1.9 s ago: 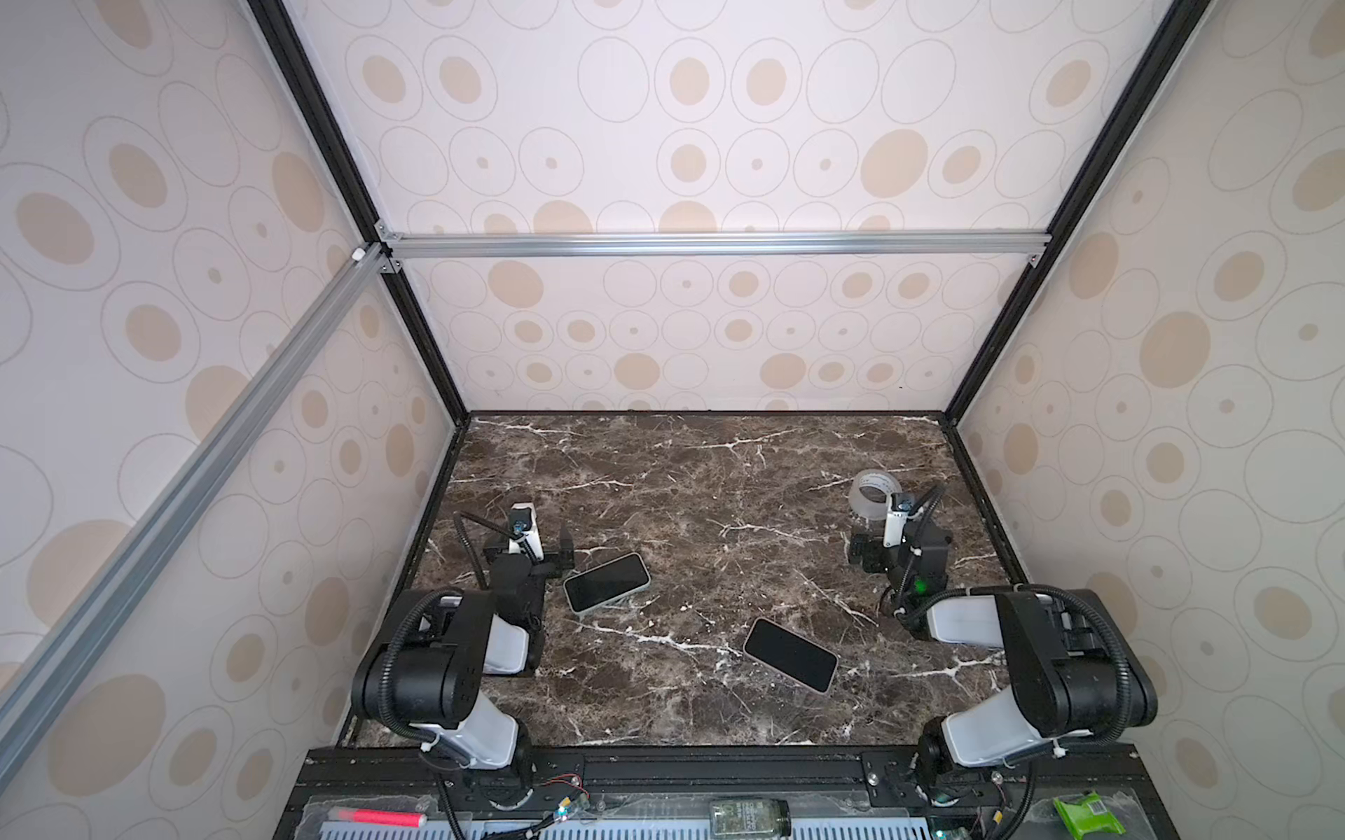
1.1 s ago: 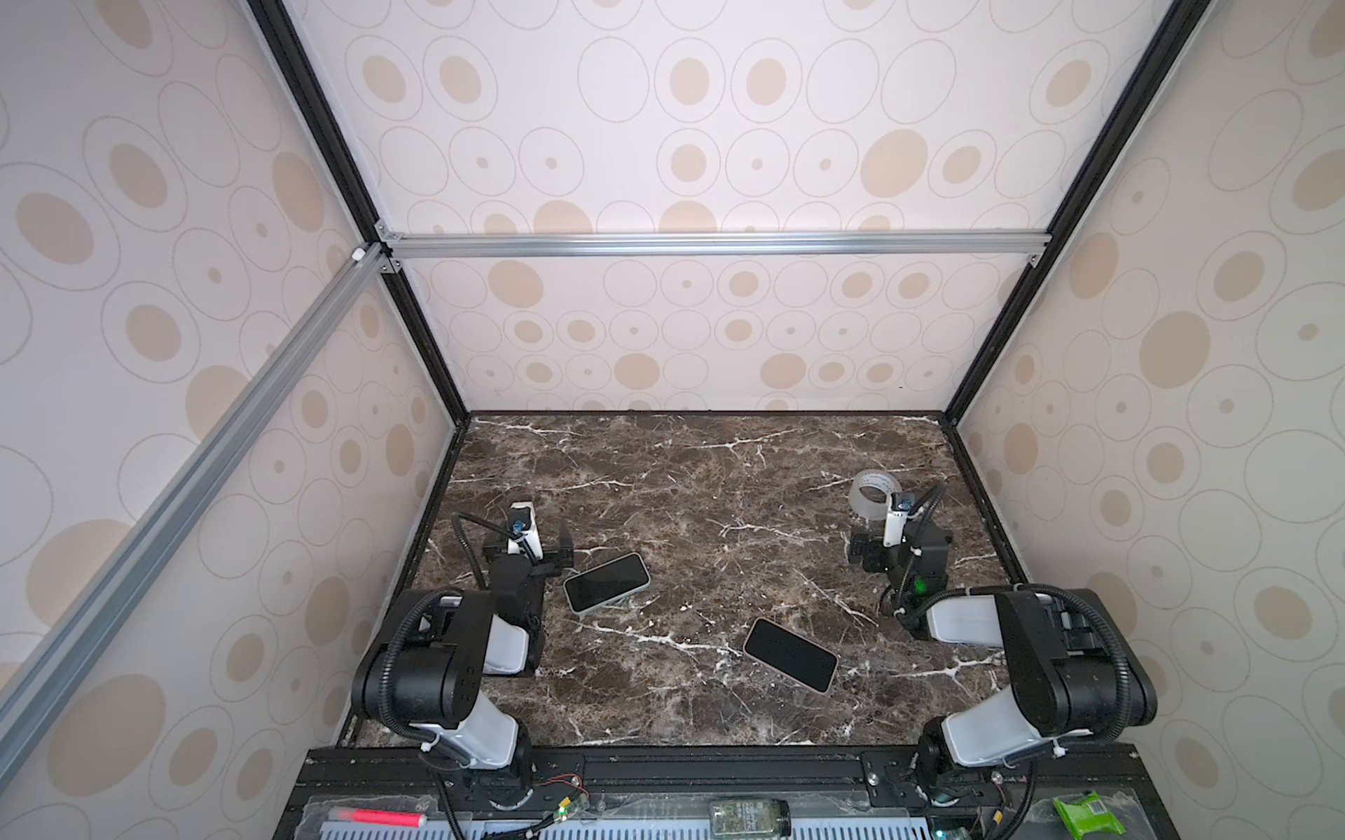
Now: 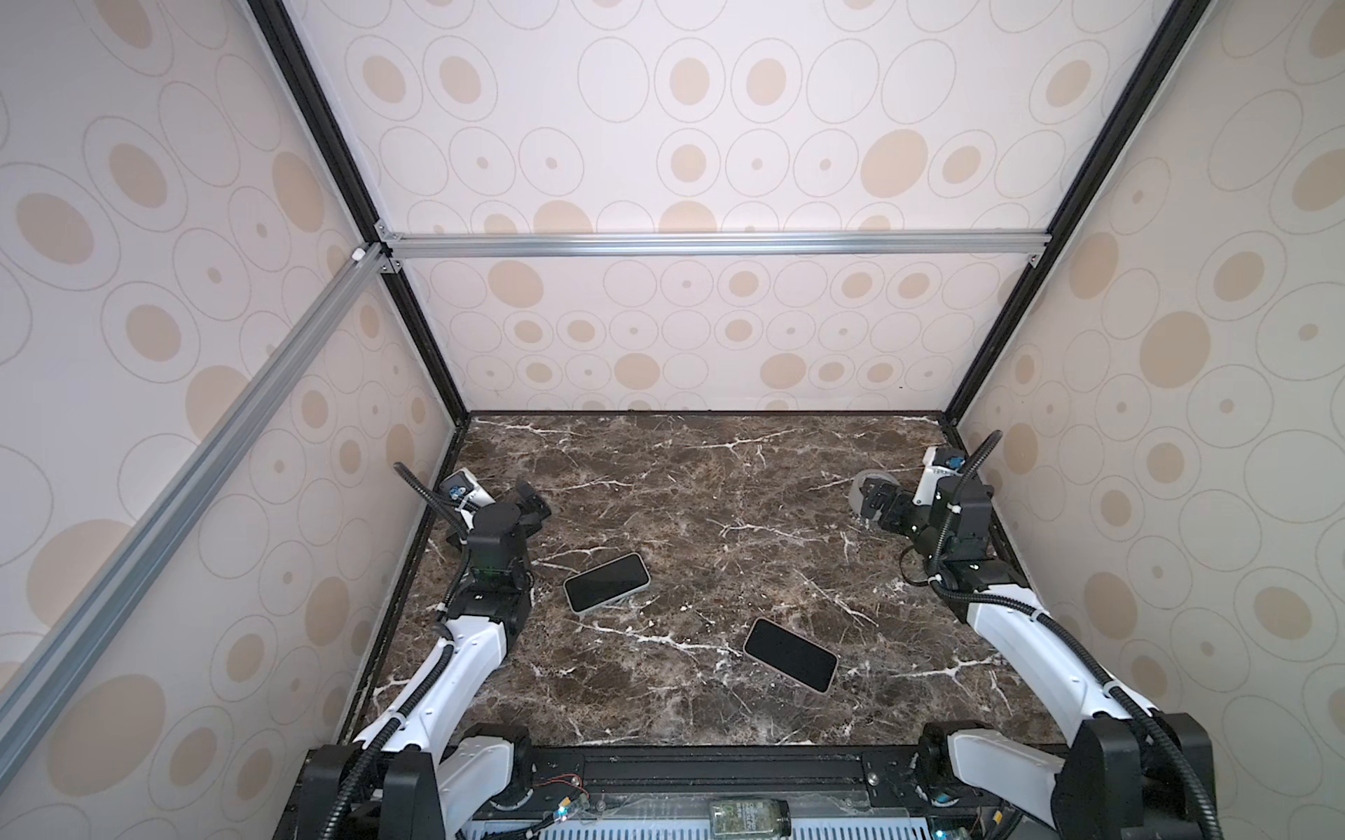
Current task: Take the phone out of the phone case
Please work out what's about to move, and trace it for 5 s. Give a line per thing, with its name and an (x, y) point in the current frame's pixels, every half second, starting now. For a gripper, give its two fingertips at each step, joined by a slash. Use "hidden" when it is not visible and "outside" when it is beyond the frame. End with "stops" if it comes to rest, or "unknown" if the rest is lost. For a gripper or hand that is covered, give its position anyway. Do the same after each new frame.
robot's left gripper: (470, 510)/(520, 479) (596, 518)/(649, 508) (643, 543)/(694, 541) (647, 557)/(695, 558) (651, 556)/(699, 557) (651, 556)/(698, 555) (633, 560)/(677, 551) (636, 559)/(679, 551) (638, 558)/(681, 550) (643, 560)/(685, 551) (682, 590)/(719, 579)
robot's right gripper: (868, 481)/(917, 496) (782, 533)/(829, 534) (762, 615)/(807, 597) (761, 650)/(811, 635) (765, 659)/(816, 649) (762, 684)/(811, 665) (769, 691)/(814, 668) (765, 690)/(808, 668) (760, 690)/(801, 670) (762, 687)/(802, 668) (756, 656)/(795, 656)

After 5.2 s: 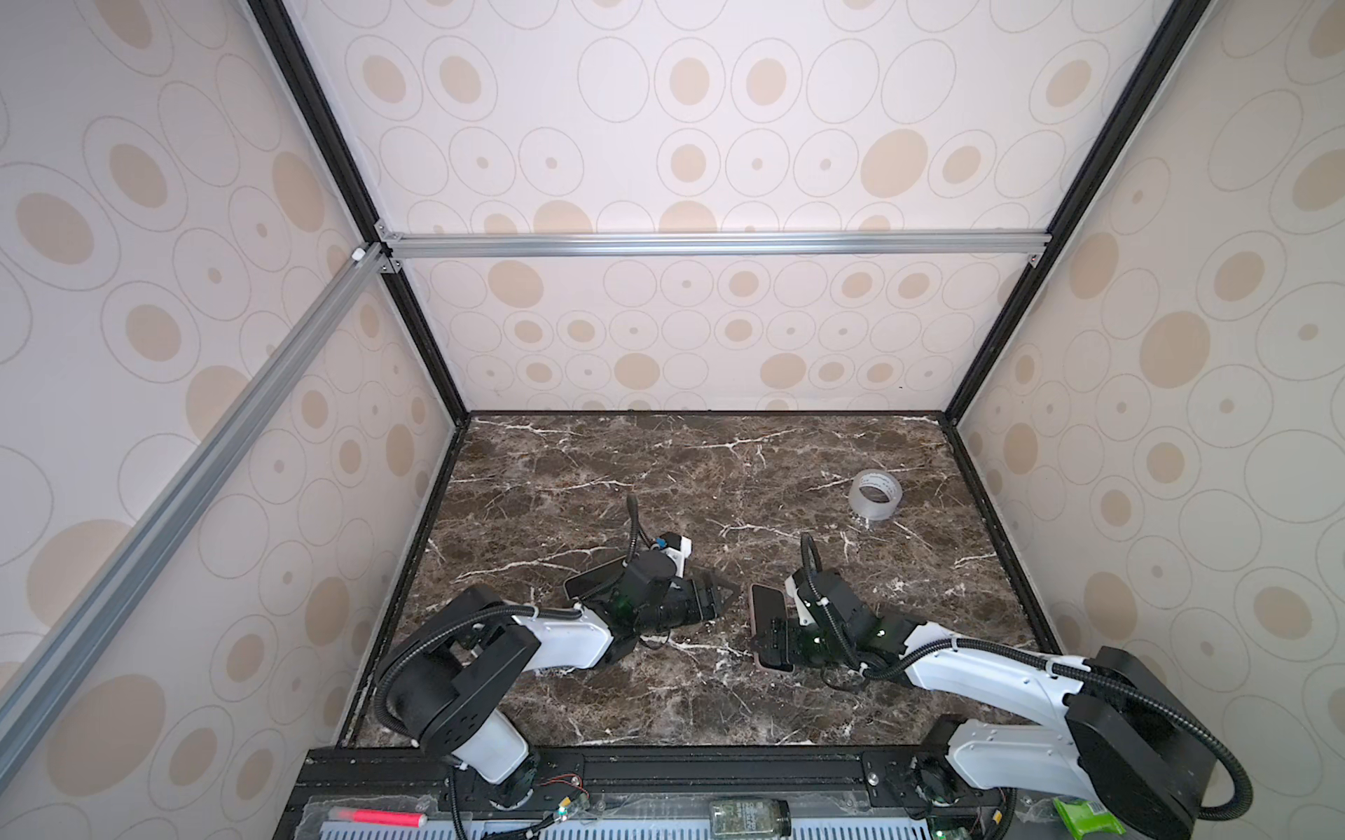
black phone in pink case: (771, 628) (769, 623) (770, 622) (773, 610) (774, 579) (760, 526) (746, 473) (740, 440) (745, 438) stops
robot's left gripper: (708, 601)/(738, 592) (746, 619)/(765, 612) (763, 617)/(773, 613) (766, 616)/(769, 614) (762, 565)/(766, 564) (734, 484)/(738, 484) (721, 455)/(724, 455) (728, 432)/(729, 433) (732, 433)/(733, 435) stops
robot's right gripper: (754, 643)/(790, 648) (753, 637)/(787, 643) (753, 636)/(787, 641) (755, 637)/(791, 640) (774, 600)/(818, 599) (767, 535)/(813, 519) (791, 460)/(808, 461) (790, 388)/(788, 391) (782, 375)/(775, 374) (768, 376)/(762, 378) (763, 375)/(758, 377)

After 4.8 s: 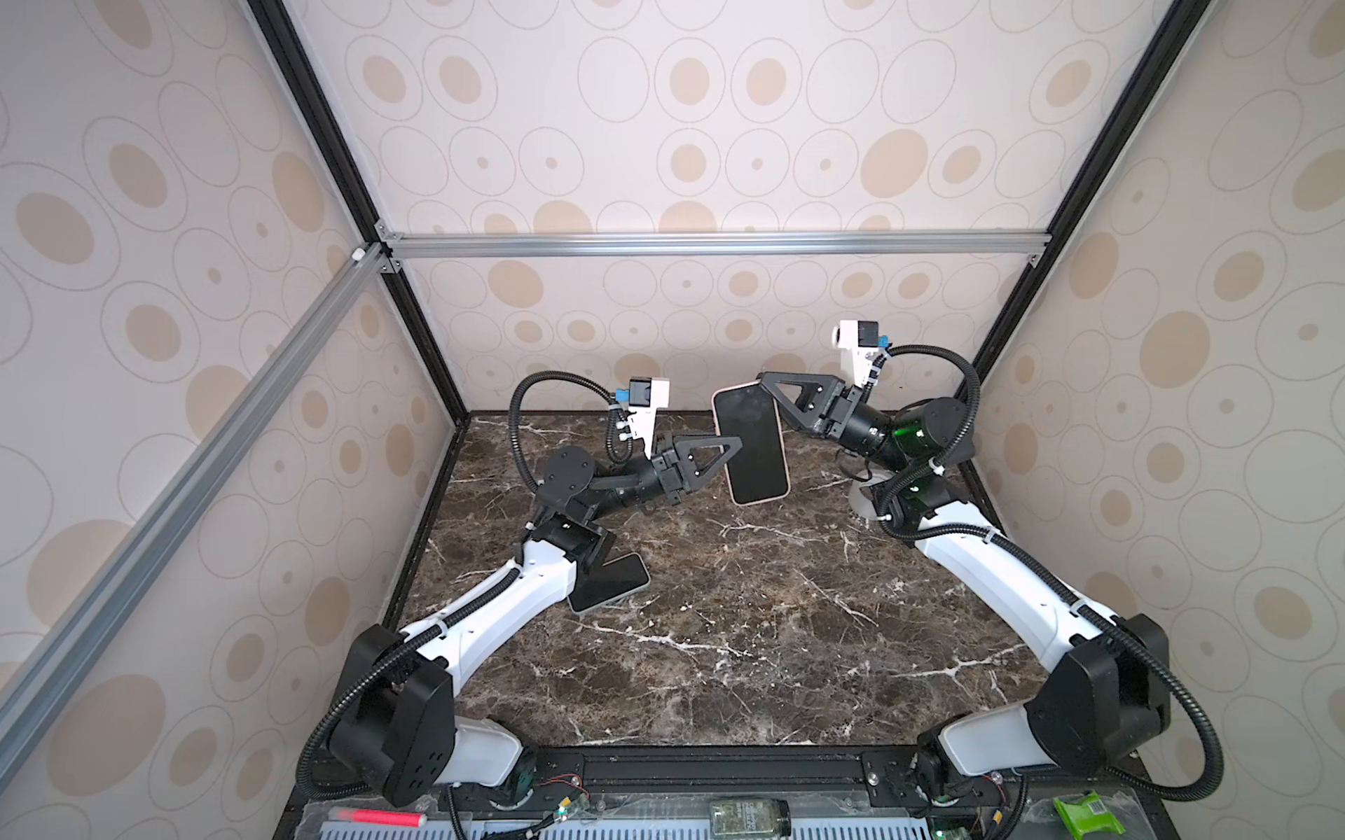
black phone in pink case: (750, 443) (753, 443) (757, 439) (761, 426) (756, 414) (755, 416) (760, 427) (768, 437) stops
robot's left gripper: (739, 439)/(740, 441) (739, 439)/(740, 441) (743, 432)/(744, 434) (747, 420)/(747, 424) (746, 410)/(747, 415) (744, 413)/(745, 417) (748, 424)/(749, 427) (758, 434)/(758, 438) stops
robot's right gripper: (763, 377)/(757, 379) (759, 375)/(756, 377) (773, 370)/(769, 372) (782, 358)/(776, 361) (781, 348)/(778, 350) (810, 359)/(791, 370) (797, 383)/(793, 385) stops

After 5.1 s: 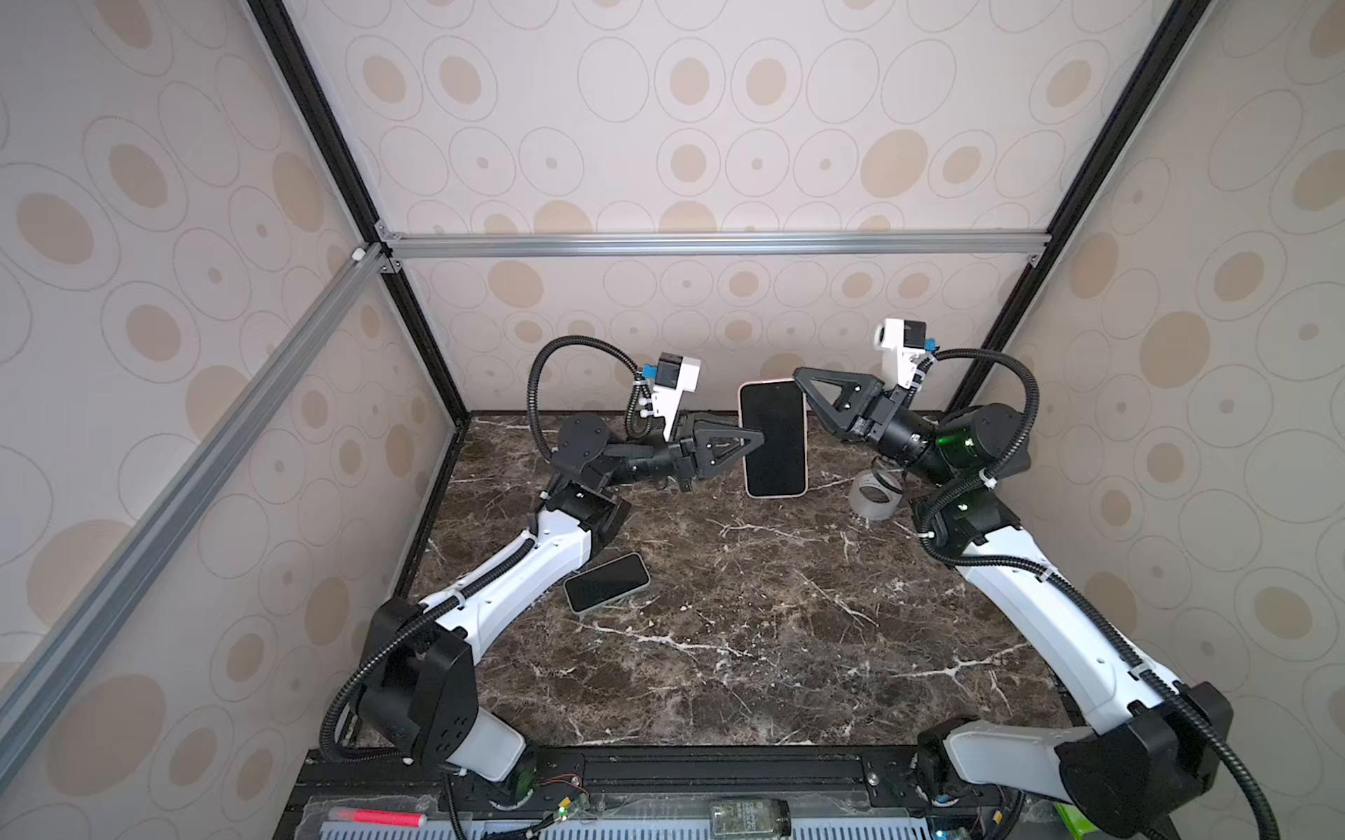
robot's right gripper: (795, 374)/(792, 377) (809, 368)/(804, 371) (811, 365)/(808, 368) (813, 372)/(804, 378) (814, 369)/(802, 373) (812, 361)/(804, 365) (813, 356)/(808, 359) (819, 358)/(809, 364) (825, 386)/(823, 384) (823, 401)/(822, 394) (822, 414)/(813, 399)

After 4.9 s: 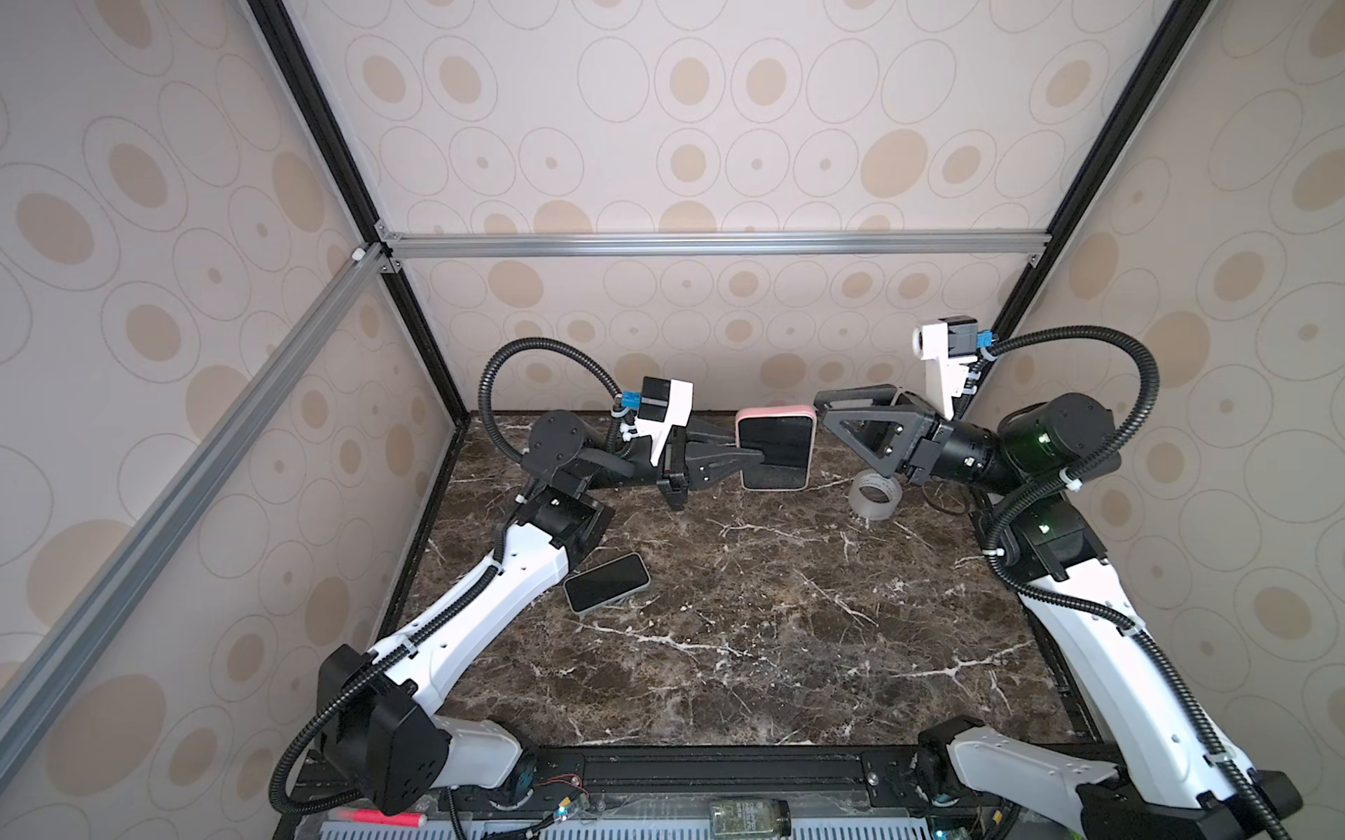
black phone in pink case: (776, 449) (780, 456) (777, 457) (773, 458) (770, 461) (768, 463) (766, 462) (765, 458) (752, 442) (742, 430) (740, 439)
robot's left gripper: (760, 443)/(760, 452) (765, 448)/(765, 457) (765, 450)/(765, 458) (763, 454)/(762, 463) (761, 458)/(761, 466) (761, 460)/(760, 468) (760, 462)/(760, 470) (759, 456)/(759, 464) (741, 436)/(741, 442) (729, 424)/(729, 430) (727, 437)/(727, 444)
robot's right gripper: (825, 413)/(816, 399) (814, 416)/(802, 404) (806, 411)/(798, 406) (798, 414)/(793, 412) (792, 417)/(788, 416) (786, 419)/(782, 419) (781, 420)/(779, 421) (781, 414)/(780, 414) (810, 411)/(813, 412) (811, 461)/(818, 446) (771, 432)/(767, 419)

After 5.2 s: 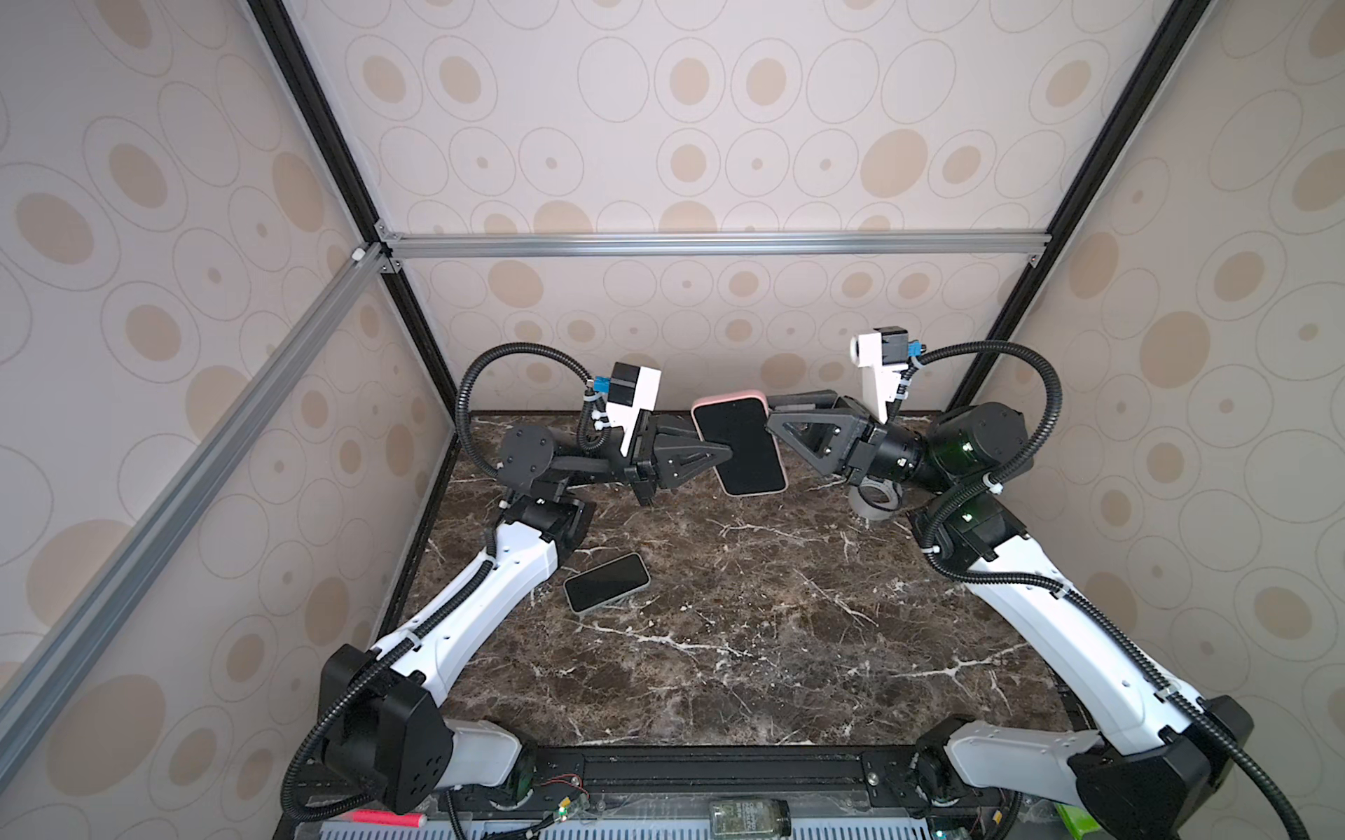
black phone in pink case: (740, 443) (741, 446) (741, 449) (742, 451) (742, 451) (746, 439) (734, 437) (721, 436) (712, 433) (710, 405) (727, 393)
robot's left gripper: (728, 441)/(728, 448) (731, 446)/(731, 454) (730, 447)/(730, 455) (732, 448)/(732, 456) (731, 449)/(732, 457) (733, 437)/(734, 445) (720, 422)/(722, 429) (706, 430)/(706, 437) (703, 437)/(702, 445) (702, 413)/(703, 419) (720, 404)/(721, 407)
robot's right gripper: (769, 417)/(762, 405) (754, 409)/(748, 402) (753, 406)/(746, 400) (755, 405)/(750, 401) (756, 411)/(751, 408) (757, 403)/(752, 404) (791, 417)/(789, 417) (796, 452)/(801, 435) (780, 466)/(777, 451) (777, 440)/(775, 428) (794, 410)/(791, 408)

